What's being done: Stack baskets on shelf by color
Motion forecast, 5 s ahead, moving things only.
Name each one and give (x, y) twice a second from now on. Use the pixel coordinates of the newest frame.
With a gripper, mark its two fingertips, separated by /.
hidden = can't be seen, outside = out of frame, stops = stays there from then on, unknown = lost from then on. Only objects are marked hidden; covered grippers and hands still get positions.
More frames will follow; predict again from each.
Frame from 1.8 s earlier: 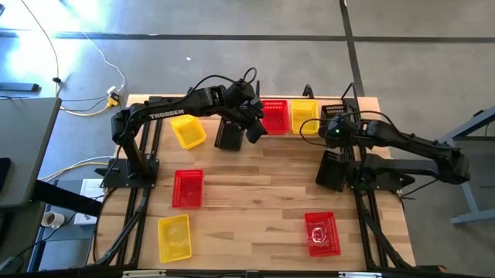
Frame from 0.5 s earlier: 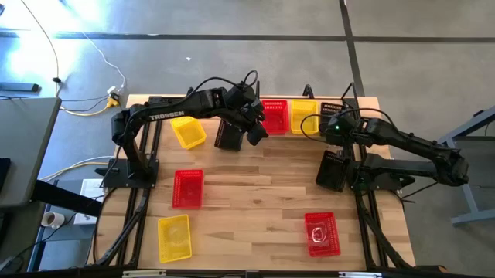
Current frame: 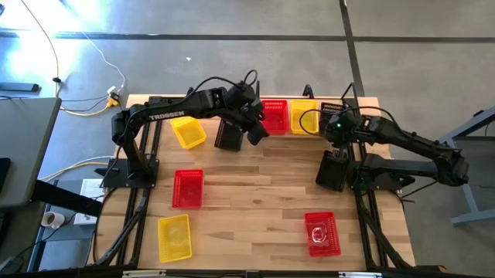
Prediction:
robot's left gripper: (266, 132)/(268, 135) (270, 129)/(272, 132) (270, 129)/(272, 132) (264, 129)/(266, 133) (233, 137)/(235, 141) (214, 155)/(216, 160) (200, 179)/(201, 185) (189, 198)/(190, 204) (191, 205)/(191, 211) (189, 202)/(189, 208) (195, 206)/(195, 207)
robot's right gripper: (330, 140)/(331, 136) (335, 145)/(337, 141) (339, 140)/(340, 135) (335, 143)/(337, 139) (327, 162)/(329, 158) (310, 180)/(312, 177) (295, 186)/(297, 184) stops

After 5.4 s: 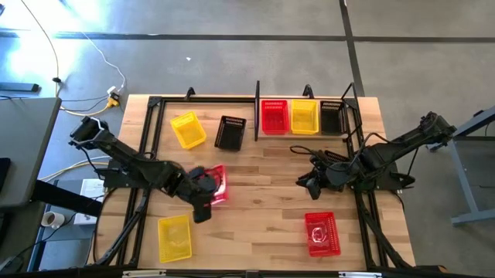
red plastic basket: (212, 186) (232, 146) (253, 107) (259, 82) (271, 86) (274, 101) (274, 106) (274, 108) (274, 110) stops
robot's left gripper: (216, 197)/(216, 197) (245, 160)/(245, 160) (252, 123)/(252, 123) (259, 93)/(259, 93) (273, 105)/(273, 105) (276, 117)/(276, 117) (275, 120)/(275, 120) (276, 129)/(276, 129) (276, 125)/(276, 125) (276, 123)/(277, 125) (277, 120)/(278, 125)
robot's right gripper: (296, 183)/(298, 180) (295, 157)/(298, 155) (295, 141)/(299, 139) (299, 127)/(303, 125) (304, 119)/(307, 118) stops

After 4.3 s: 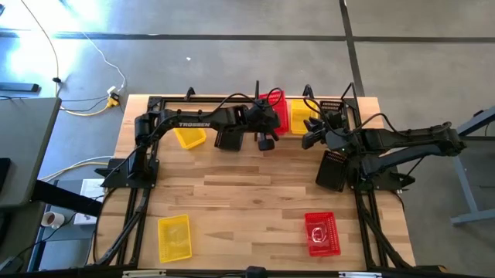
robot's left gripper: (276, 124)/(276, 125) (277, 122)/(277, 126) (277, 121)/(278, 127) (274, 119)/(275, 124) (276, 119)/(276, 124) (271, 111)/(273, 115) (240, 122)/(241, 126) (211, 156)/(212, 160) (203, 177)/(204, 180) stops
robot's right gripper: (304, 120)/(308, 118) (304, 120)/(308, 118) (303, 122)/(307, 120) (304, 122)/(308, 120) (304, 122)/(308, 120) (301, 127)/(305, 125) (295, 145)/(298, 142) (297, 161)/(299, 159) (307, 193)/(309, 190) (326, 189)/(328, 184) (326, 190)/(328, 186)

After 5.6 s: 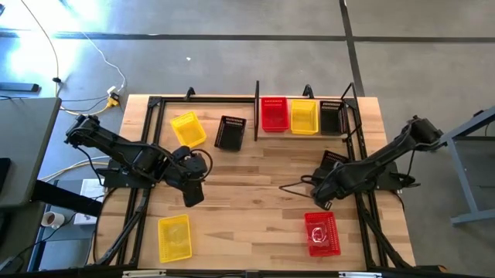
black plastic basket: (332, 171) (327, 162) (321, 153) (319, 143) (326, 128) (333, 113) stops
robot's left gripper: (203, 176)/(205, 180) (204, 175)/(205, 179) (204, 174)/(205, 178) (207, 160)/(208, 164) (208, 151)/(209, 155) (207, 148)/(209, 152) (207, 145)/(209, 148) (206, 140)/(208, 143) (206, 138)/(208, 140) (206, 138)/(208, 141) (206, 147)/(208, 149)
robot's right gripper: (324, 190)/(327, 186) (326, 190)/(327, 189) (318, 191)/(318, 191) (322, 158)/(322, 158) (334, 130)/(334, 130) (335, 128)/(335, 128) (335, 128)/(335, 128) (337, 129)/(337, 129) (336, 129)/(336, 129) (335, 130)/(336, 126) (340, 129)/(342, 123)

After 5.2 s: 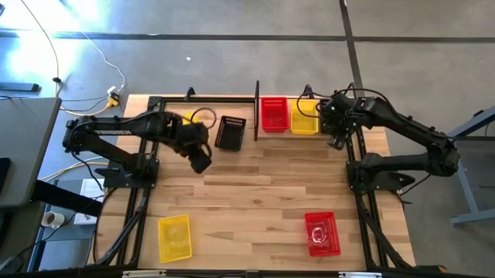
yellow plastic basket: (188, 130) (188, 130) (188, 130) (188, 130) (188, 130) (188, 130) (188, 130) (188, 130) (188, 130) (193, 133) (204, 127)
robot's left gripper: (201, 154)/(203, 157) (188, 177)/(190, 180) (180, 190)/(181, 193) (178, 163)/(185, 168) (177, 136)/(184, 138) (178, 137)/(185, 136) (178, 138)/(184, 136) (174, 138)/(180, 135) (178, 138)/(182, 136) (183, 138)/(183, 138) (194, 131)/(194, 131)
robot's right gripper: (332, 133)/(334, 128) (315, 152)/(318, 148) (313, 171)/(315, 166) (310, 172)/(312, 167) (308, 165)/(309, 159) (307, 153)/(309, 148) (308, 146)/(309, 141) (308, 145)/(310, 140) (308, 145)/(310, 140) (306, 144)/(307, 139) (291, 154)/(292, 148)

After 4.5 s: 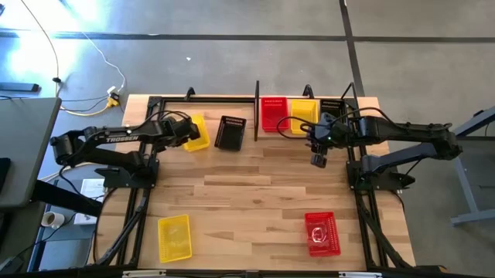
yellow plastic basket: (193, 133) (204, 127) (224, 142) (238, 155) (241, 161) (238, 164) (240, 165) (245, 166) (249, 165) (253, 169) (264, 175)
robot's left gripper: (183, 138)/(183, 138) (194, 131)/(194, 131) (214, 140)/(214, 140) (229, 155)/(229, 155) (230, 163)/(230, 163) (225, 164)/(225, 164) (225, 166)/(225, 166) (231, 167)/(231, 167) (235, 167)/(236, 167) (234, 166)/(239, 167) (233, 159)/(239, 162)
robot's right gripper: (306, 144)/(307, 139) (291, 154)/(292, 148) (281, 161)/(281, 155) (274, 172)/(273, 165) (260, 190)/(259, 183) (249, 195)/(247, 189) (242, 191)/(241, 184) (244, 189)/(243, 183) (249, 185)/(249, 185) (256, 185)/(256, 185) (268, 195)/(268, 195)

